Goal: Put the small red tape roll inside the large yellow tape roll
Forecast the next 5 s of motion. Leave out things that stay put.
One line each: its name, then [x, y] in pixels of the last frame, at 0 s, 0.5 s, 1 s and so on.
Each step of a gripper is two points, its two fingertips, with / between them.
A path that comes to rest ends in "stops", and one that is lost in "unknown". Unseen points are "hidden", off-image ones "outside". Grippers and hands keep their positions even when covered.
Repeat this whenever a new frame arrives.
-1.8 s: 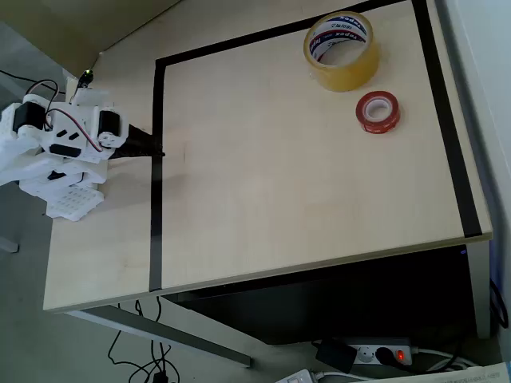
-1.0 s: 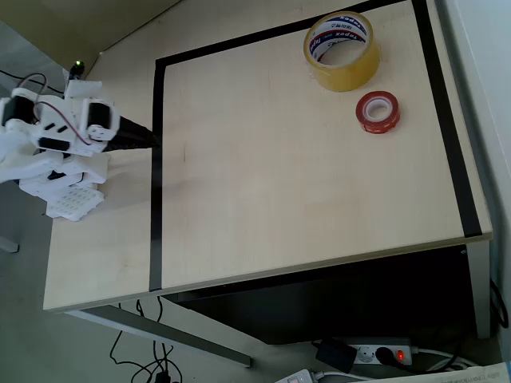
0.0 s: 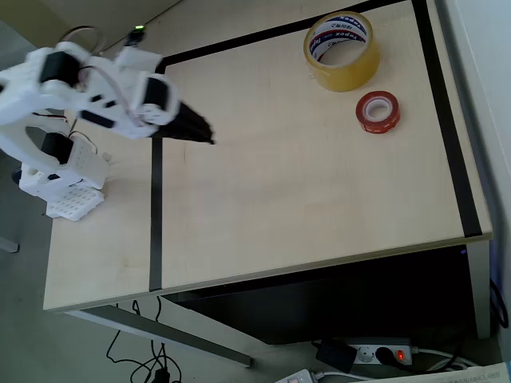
small red tape roll: [378, 112] [378, 112] [378, 112] [378, 112] [378, 112] [378, 112] [374, 113] [353, 120] [343, 122] stops
gripper: [215, 139]/[215, 139] [282, 98]/[282, 98] [326, 69]/[326, 69] [357, 79]/[357, 79] [371, 94]/[371, 94] [374, 96]/[374, 96] [368, 108]/[368, 108] [347, 114]/[347, 114] [315, 111]/[315, 111] [314, 105]/[322, 98] [337, 115]/[337, 115]

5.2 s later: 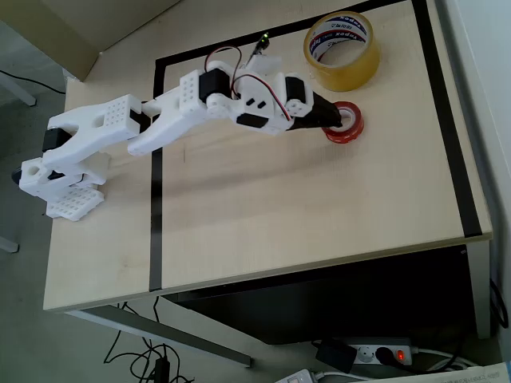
small red tape roll: [342, 122] [327, 123] [286, 133] [284, 133] [284, 133] [284, 133] [287, 133] [292, 130] stops
gripper: [342, 122]/[342, 122] [330, 126]/[330, 126] [277, 133]/[277, 133] [268, 108]/[275, 103] [235, 113]/[254, 105] [227, 136]/[263, 128] [231, 145]/[266, 139] [241, 145]/[277, 137] [241, 136]/[276, 126] [244, 131]/[279, 120] [254, 137]/[288, 126]

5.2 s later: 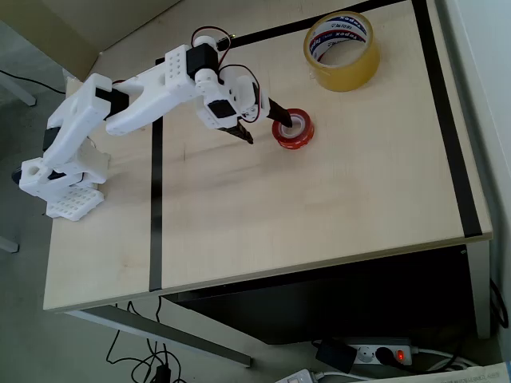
small red tape roll: [293, 128] [288, 131] [282, 134] [280, 76] [279, 2] [307, 19] [329, 35] [339, 47] [339, 53] [336, 53] [335, 53]
gripper: [255, 140]/[290, 129] [258, 146]/[286, 138] [267, 146]/[274, 144] [274, 103]/[280, 99] [281, 17]/[284, 10] [316, 28]/[319, 21] [327, 52]/[331, 45] [327, 53]/[335, 39] [290, 73]/[302, 60] [223, 63]/[223, 63] [203, 92]/[203, 92]

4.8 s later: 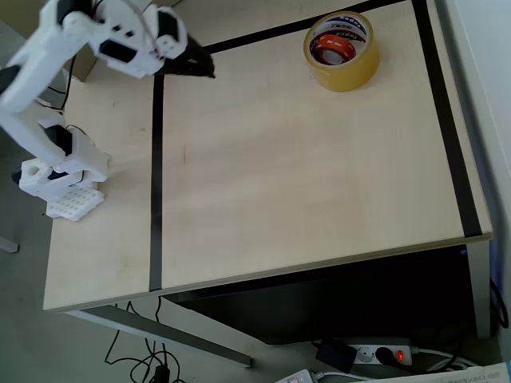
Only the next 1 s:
gripper: [214, 72]/[214, 72] [189, 114]/[189, 114] [175, 141]/[175, 141]

